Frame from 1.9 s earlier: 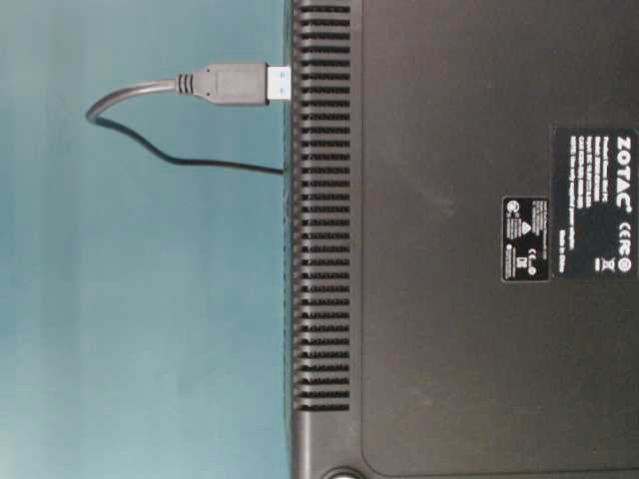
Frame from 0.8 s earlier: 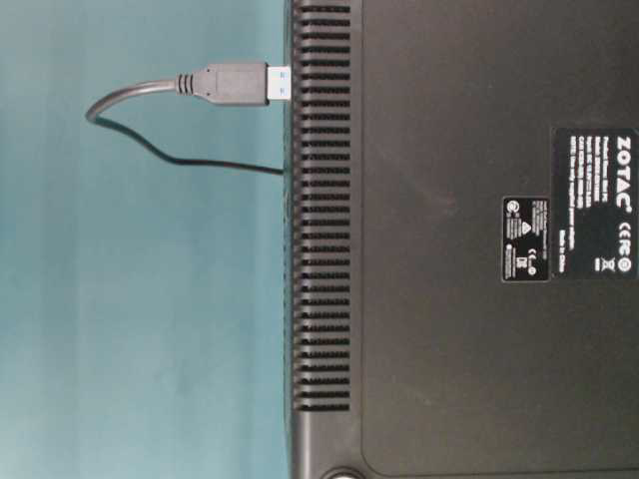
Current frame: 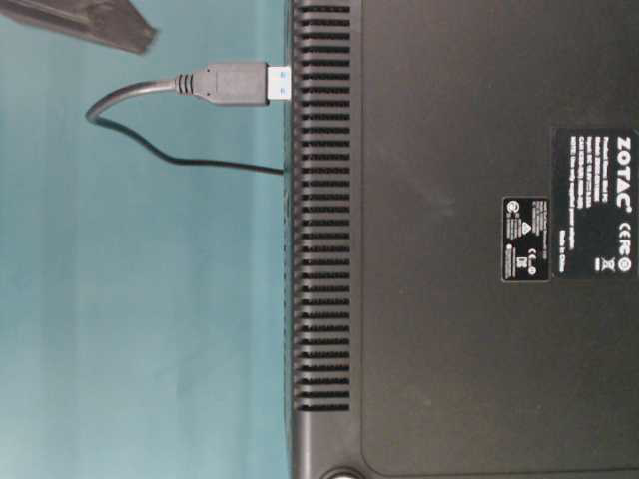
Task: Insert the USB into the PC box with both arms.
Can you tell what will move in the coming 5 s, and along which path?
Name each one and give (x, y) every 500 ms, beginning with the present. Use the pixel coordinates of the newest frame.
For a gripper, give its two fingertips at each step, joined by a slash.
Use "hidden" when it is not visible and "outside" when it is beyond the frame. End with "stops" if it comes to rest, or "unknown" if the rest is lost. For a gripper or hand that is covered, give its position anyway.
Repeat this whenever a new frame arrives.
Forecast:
grey USB cable plug: (237, 84) (237, 84) (237, 84) (237, 84) (227, 86) (201, 91) (194, 175) (211, 209) (225, 213) (228, 213) (230, 210)
black robot gripper: (151, 40)/(147, 45) (174, 58)/(178, 68) (197, 75)/(210, 92) (216, 86)/(229, 103) (216, 88)/(221, 100) (194, 94)/(197, 101) (191, 175)/(193, 179) (211, 209)/(213, 210) (225, 216)/(226, 214) (228, 215)/(229, 213) (231, 212)/(232, 210)

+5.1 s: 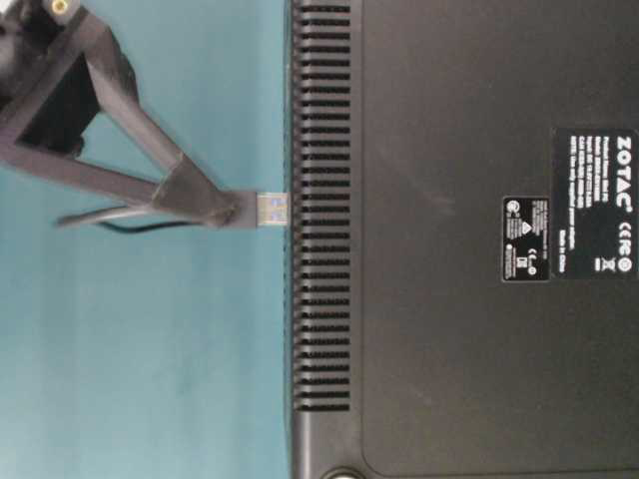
grey USB cable plug: (231, 210) (239, 208) (254, 207) stops
black robot gripper: (232, 212)/(233, 210) (240, 213)/(241, 210) (260, 210)/(260, 208) (266, 213)/(263, 210) (262, 215)/(257, 210) (241, 217)/(241, 212) (211, 218)/(216, 212) (213, 214)/(218, 209) (215, 217)/(220, 212) (216, 215)/(221, 210) (217, 213)/(222, 209)

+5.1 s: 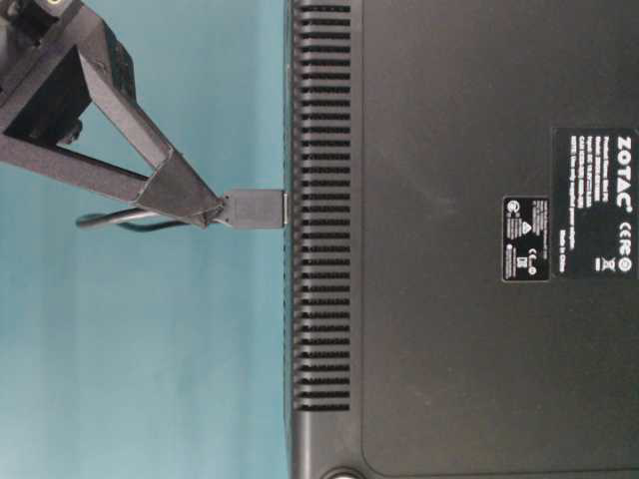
black robot gripper: (218, 213)/(222, 209) (219, 211)/(223, 208) (221, 217)/(224, 211) (223, 220)/(226, 214) (223, 219)/(226, 213) (224, 218)/(227, 213) (225, 207)/(220, 209) (199, 184)/(195, 187) (139, 136)/(145, 132) (106, 64)/(110, 61) (88, 12)/(95, 8)

